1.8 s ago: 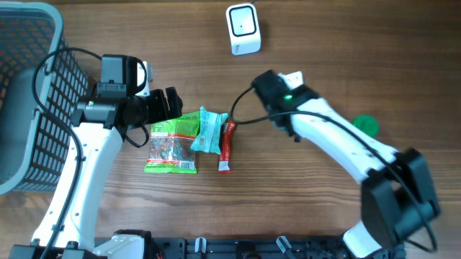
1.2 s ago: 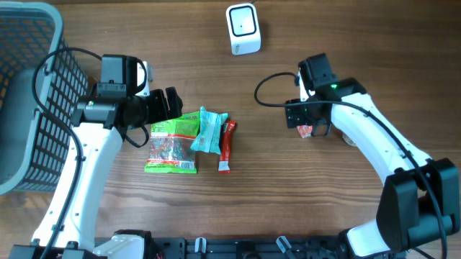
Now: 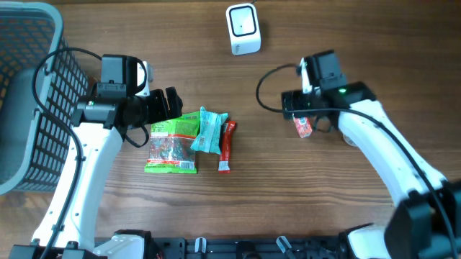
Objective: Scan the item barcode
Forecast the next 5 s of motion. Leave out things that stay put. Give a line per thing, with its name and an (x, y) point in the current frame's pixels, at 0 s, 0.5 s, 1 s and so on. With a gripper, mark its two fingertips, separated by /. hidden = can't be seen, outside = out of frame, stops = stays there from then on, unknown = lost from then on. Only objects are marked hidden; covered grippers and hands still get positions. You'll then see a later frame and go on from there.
small pink tissue pack: (303, 124) (303, 124) (303, 124) (303, 124) (302, 124) (302, 123) (302, 123) (292, 126) (287, 128) stops
robot's right gripper: (286, 104)/(320, 99) (287, 113)/(321, 107) (303, 114)/(303, 114) (309, 116)/(309, 116) (291, 124)/(291, 124) (309, 109)/(309, 109) (309, 122)/(309, 122) (294, 120)/(309, 123) (290, 116)/(305, 116) (291, 122)/(305, 119) (290, 128)/(296, 126)

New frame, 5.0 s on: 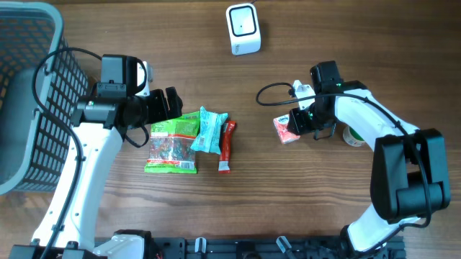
small pink tissue pack: (287, 128) (283, 120) (286, 100) (297, 47) (293, 15) (265, 11) (243, 9) hidden hidden hidden (313, 122)
robot's right gripper: (290, 128)/(296, 126) (291, 117)/(291, 117) (294, 102)/(294, 102) (320, 54)/(320, 54) (279, 12)/(280, 12) (248, 8)/(248, 8) (243, 13)/(243, 13) (252, 15)/(252, 15) (276, 23)/(276, 23) (312, 89)/(312, 89) (314, 120)/(335, 119)

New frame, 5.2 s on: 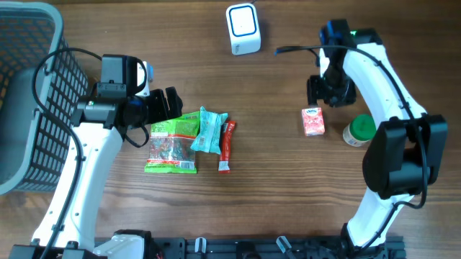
small pink tissue pack: (313, 122) (315, 122) (326, 123) hidden (328, 124) (328, 124) (328, 124) (328, 124) hidden (328, 124) (328, 124)
red stick sachet: (226, 147) (226, 147) (226, 147) (226, 147) (226, 147) (226, 147) (227, 148) (257, 141) (270, 138) stops
robot's right gripper: (310, 105)/(332, 105) (281, 116)/(300, 116) (295, 128)/(313, 129) (240, 117)/(255, 116) (225, 144)/(236, 145) (220, 151)/(231, 153) (228, 156)/(231, 157) (259, 149)/(259, 149) (266, 145)/(281, 146) (264, 149)/(276, 149) (263, 150)/(276, 150)

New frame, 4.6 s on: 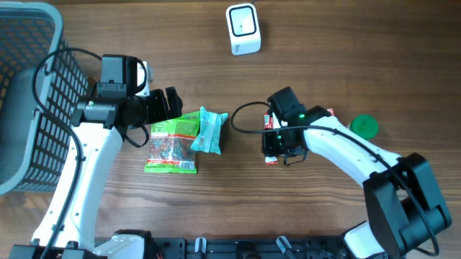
red stick sachet: (271, 139) (271, 139) (272, 139) (272, 139) (272, 137) (259, 135) (266, 145) (269, 149) stops
robot's right gripper: (263, 150)/(274, 150) (263, 150)/(277, 149) (264, 151)/(275, 151) (272, 152)/(273, 152) (274, 151)/(274, 151) (266, 150)/(266, 150) (273, 159)/(273, 158) (271, 160)/(282, 148) (279, 158)/(289, 151) (276, 162)/(285, 156) (279, 162)/(279, 162)

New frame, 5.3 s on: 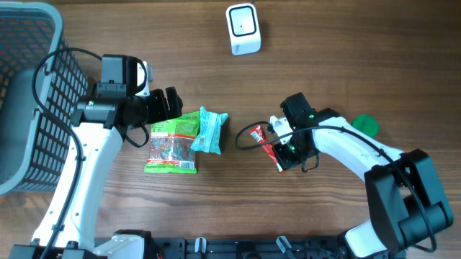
red stick sachet: (269, 148) (266, 132) (264, 116) (262, 89) (260, 54) (258, 20) (265, 17) (260, 24) (262, 27) hidden (300, 108)
robot's right gripper: (280, 162)/(281, 162) (269, 153)/(270, 152) (266, 146)/(266, 146) (285, 84)/(286, 83) (284, 46)/(285, 45) (274, 36)/(275, 35) (277, 28)/(277, 27) (270, 34)/(270, 33) (274, 37)/(274, 36) (289, 59)/(289, 59) (298, 117)/(299, 117)

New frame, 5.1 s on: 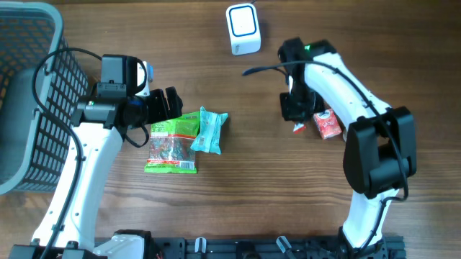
red stick sachet: (300, 108) (312, 113) (313, 116) (312, 117) (312, 119) stops
teal packet: (209, 131) (209, 131) (209, 131) (209, 131) (209, 131) (209, 131) (209, 131) (209, 131) (209, 131) (227, 132) (230, 132)
robot's right gripper: (298, 123)/(299, 123) (312, 132)/(312, 132) (311, 131)/(317, 132) (306, 127)/(319, 128) (307, 116)/(316, 117) (306, 123)/(320, 123) (263, 110)/(277, 110) (213, 126)/(228, 126) (210, 135)/(214, 135) (230, 134)/(235, 135) (227, 126)/(244, 128)

